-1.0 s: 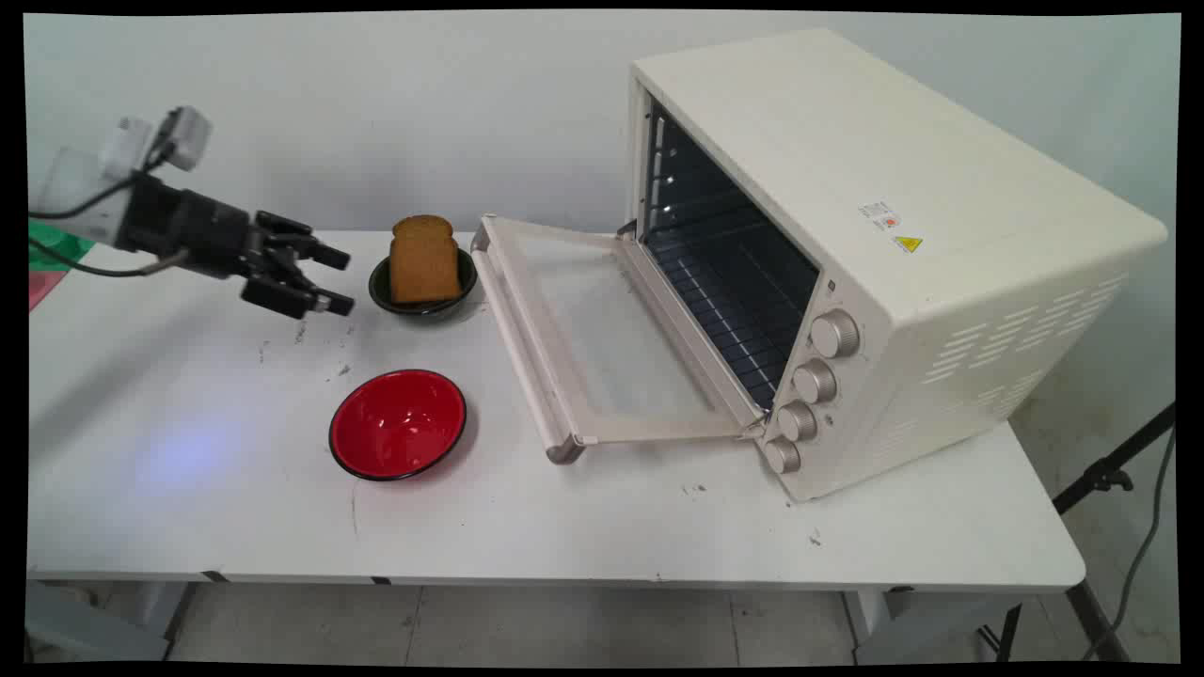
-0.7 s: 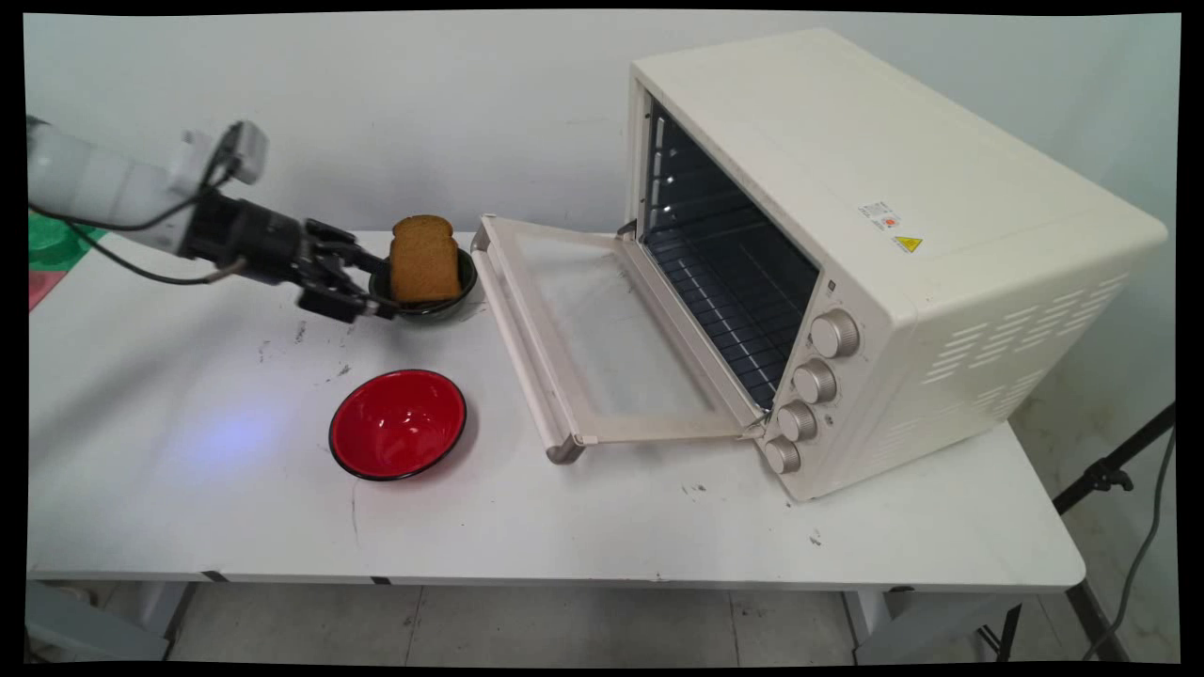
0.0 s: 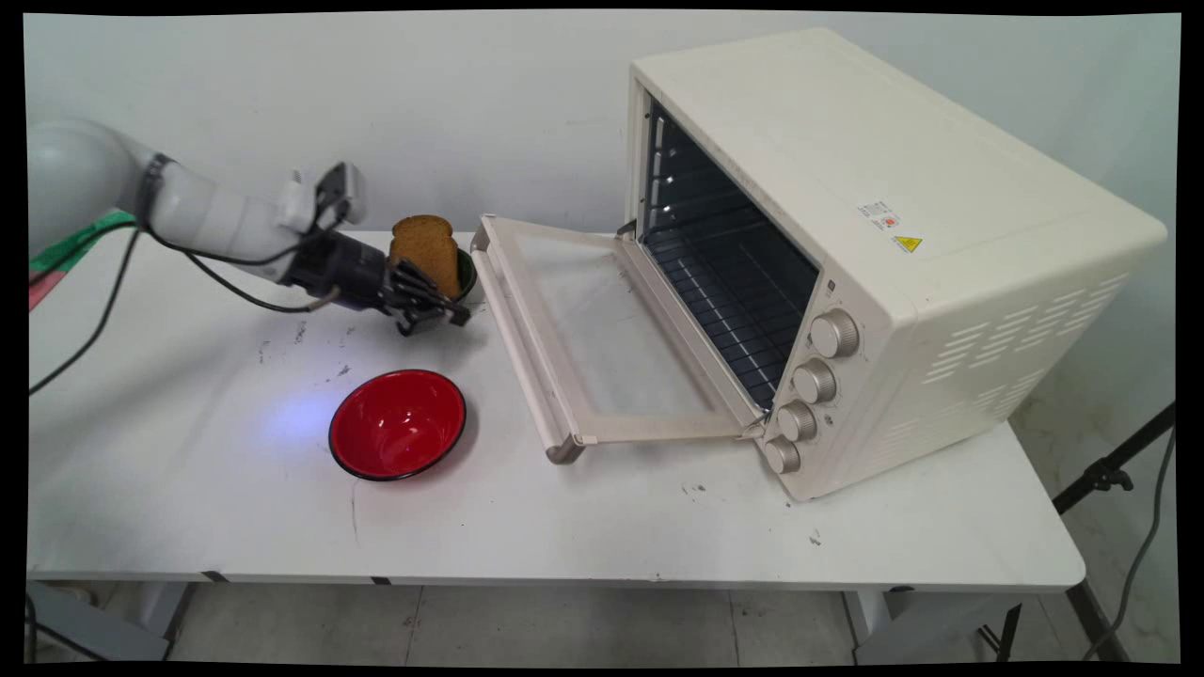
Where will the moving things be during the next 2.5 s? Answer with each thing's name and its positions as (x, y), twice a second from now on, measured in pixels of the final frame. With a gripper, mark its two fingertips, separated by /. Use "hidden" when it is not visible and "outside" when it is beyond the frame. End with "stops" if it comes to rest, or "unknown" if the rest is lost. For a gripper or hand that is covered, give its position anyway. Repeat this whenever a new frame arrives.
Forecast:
glass oven door with handle: (606, 335) (606, 335) (606, 335) (608, 331) (615, 314) (640, 288)
black robot gripper: (467, 318)/(461, 310) (502, 343)/(499, 333) (530, 350)/(527, 340) (532, 337)/(529, 328) (544, 301)/(540, 293) (572, 243)/(568, 235)

